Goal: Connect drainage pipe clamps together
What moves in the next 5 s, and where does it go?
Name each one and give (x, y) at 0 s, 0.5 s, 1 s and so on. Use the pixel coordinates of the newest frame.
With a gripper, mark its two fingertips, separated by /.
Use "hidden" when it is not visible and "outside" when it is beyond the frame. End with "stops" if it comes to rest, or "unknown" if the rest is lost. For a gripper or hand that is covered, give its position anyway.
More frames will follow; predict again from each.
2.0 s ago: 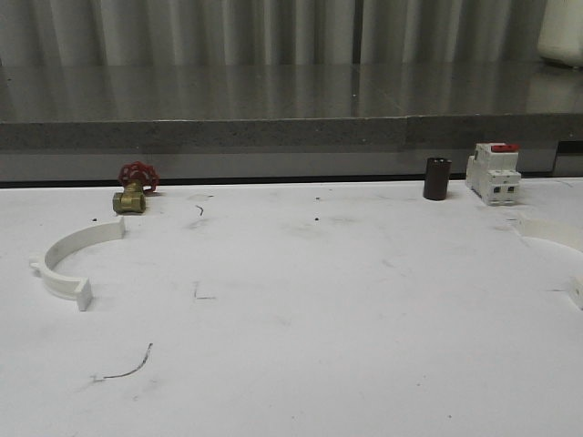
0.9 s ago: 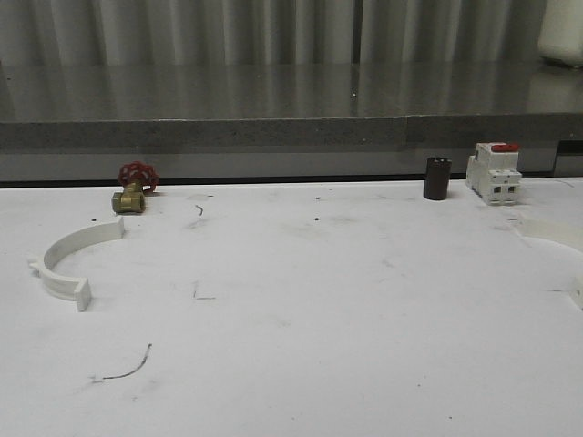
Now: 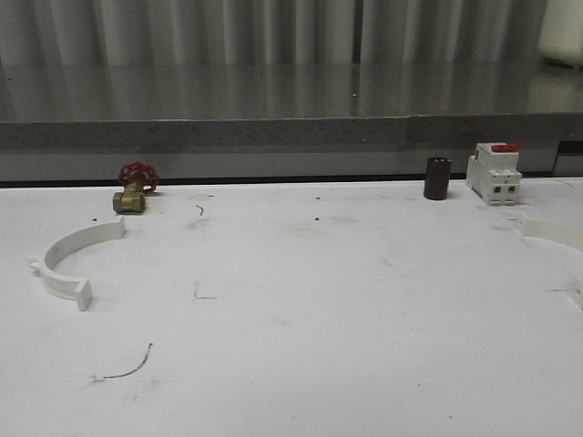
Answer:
white half-ring pipe clamp: (73, 262) (73, 262) (73, 262) (73, 262) (75, 262) (79, 261) (87, 262) (138, 218) (223, 213) (268, 249) (278, 255)
robot's left gripper: outside outside outside (18, 196)/(63, 198) (22, 250)/(67, 254) (35, 265)/(78, 269) (53, 262)/(68, 263) (82, 216)/(96, 217) (193, 195)/(208, 195) (246, 258)/(261, 257) (251, 263)/(267, 262)

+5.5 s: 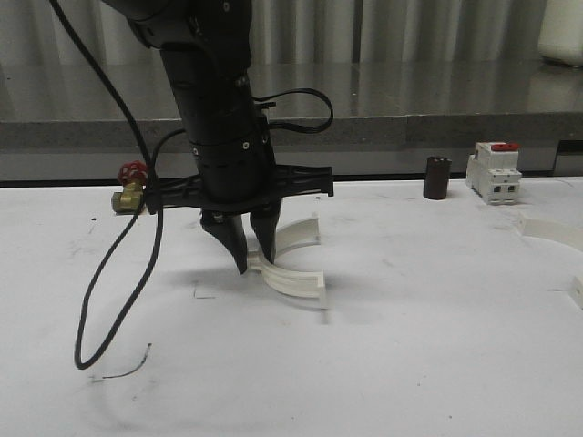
white half-ring pipe clamp: (288, 261) (286, 269) stops
white half-ring pipe clamp: (572, 257) (572, 257) (572, 257) (572, 257) (572, 257) (572, 257) (572, 257) (572, 257) (572, 257) (547, 245) (481, 212)
robot's left gripper: (248, 264)/(267, 263) (245, 264)/(270, 263) (245, 236)/(278, 234) (114, 4)/(146, 2) outside outside stops

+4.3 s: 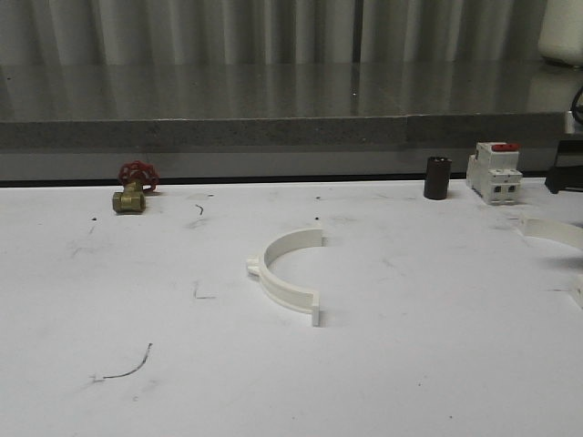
white half-ring pipe clamp: (572, 257) (506, 224) (439, 192) (394, 183) (383, 210) (371, 238) (364, 257) (363, 261) (358, 268) (354, 272) (353, 272)
robot's right gripper: outside outside (524, 170)/(547, 172) (400, 200)/(425, 202) (388, 253)/(412, 256) (381, 257)/(404, 260) (384, 255)/(408, 257) (384, 263)/(407, 265) (380, 275)/(403, 278) (371, 274)/(394, 276) (369, 272)/(392, 275)

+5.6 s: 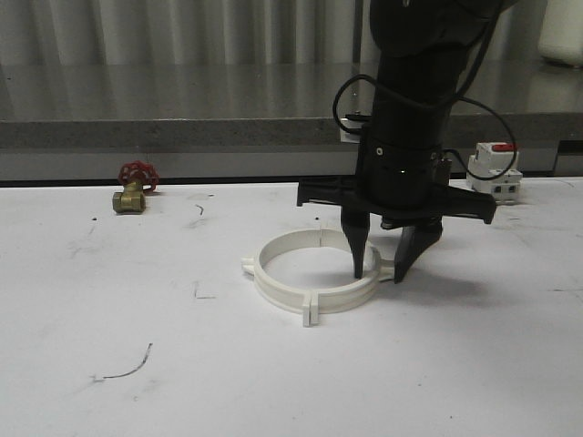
robot's right gripper: (362, 272)/(398, 277) (388, 148)/(430, 149) outside outside stops

